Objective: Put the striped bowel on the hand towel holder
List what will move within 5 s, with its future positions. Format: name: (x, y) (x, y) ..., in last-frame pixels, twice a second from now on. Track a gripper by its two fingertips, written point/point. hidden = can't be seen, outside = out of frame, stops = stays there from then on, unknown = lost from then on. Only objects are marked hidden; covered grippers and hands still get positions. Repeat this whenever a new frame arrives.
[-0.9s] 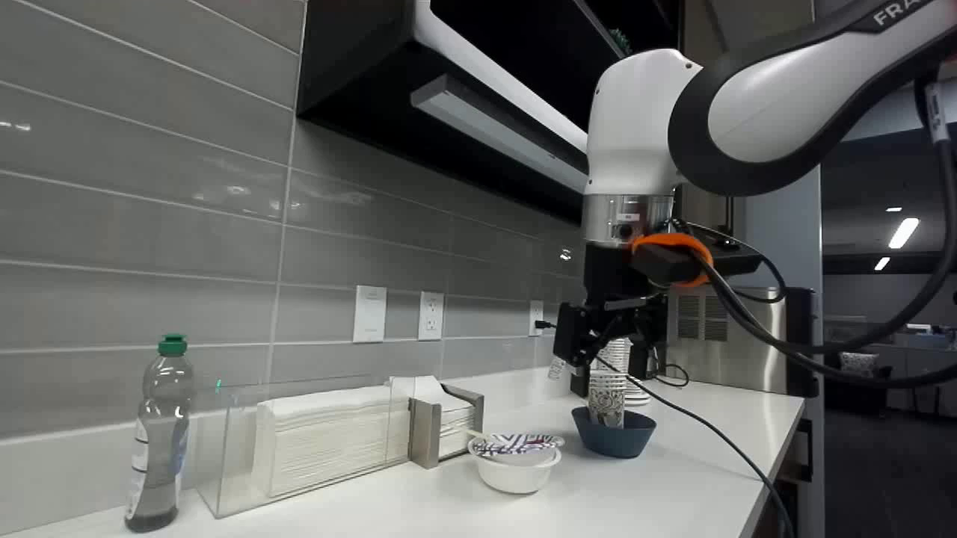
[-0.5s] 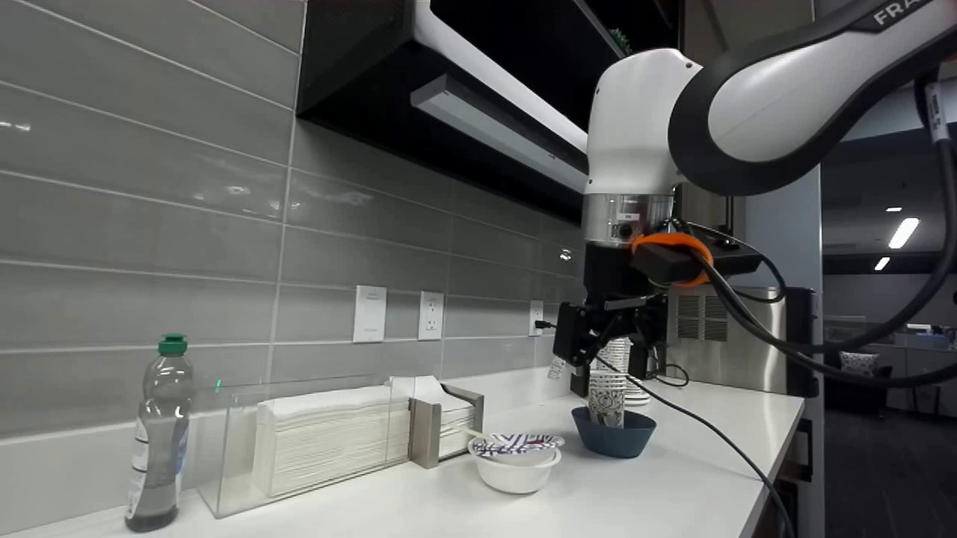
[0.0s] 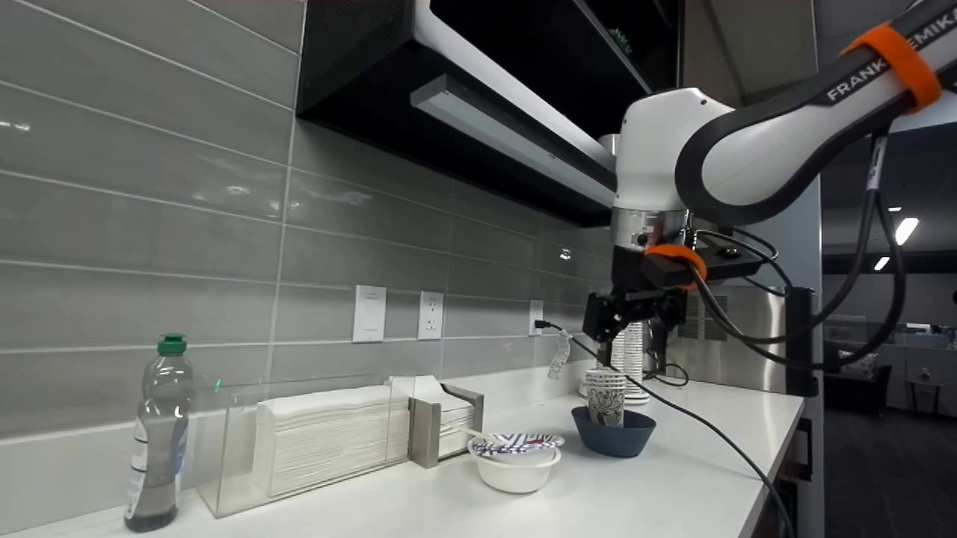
blue-striped paper bowl: (516, 450) (516, 450) (516, 450) (516, 450) (516, 450) (516, 450) (516, 450) (515, 449) (511, 447) (509, 409) (496, 399)
white bowl: (516, 469) (516, 469) (516, 469) (516, 469) (516, 469) (516, 469) (516, 469) (515, 467) (511, 462) (508, 425) (495, 414)
gripper: (655, 351)/(605, 361) (681, 359)/(632, 357) (672, 361)/(625, 359) (652, 388)/(610, 392) (640, 399)/(598, 404) (609, 416)/(562, 411) (584, 456)/(535, 447) (566, 474)/(541, 469) (549, 456)/(544, 455) (547, 423)/(543, 421) (533, 418)/(529, 416)

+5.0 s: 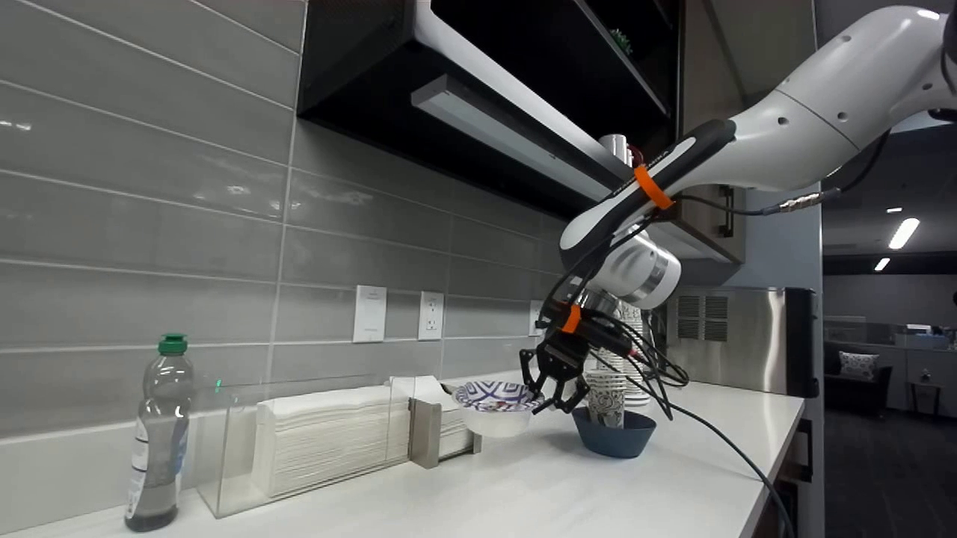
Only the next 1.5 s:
blue-striped paper bowl: (496, 399) (475, 389) (454, 379) (437, 371)
white bowl: (495, 414) (473, 402) (450, 390) (432, 381)
gripper: (533, 418)/(529, 416) (489, 379)/(486, 376) (456, 386)/(453, 383) (489, 375)/(470, 358)

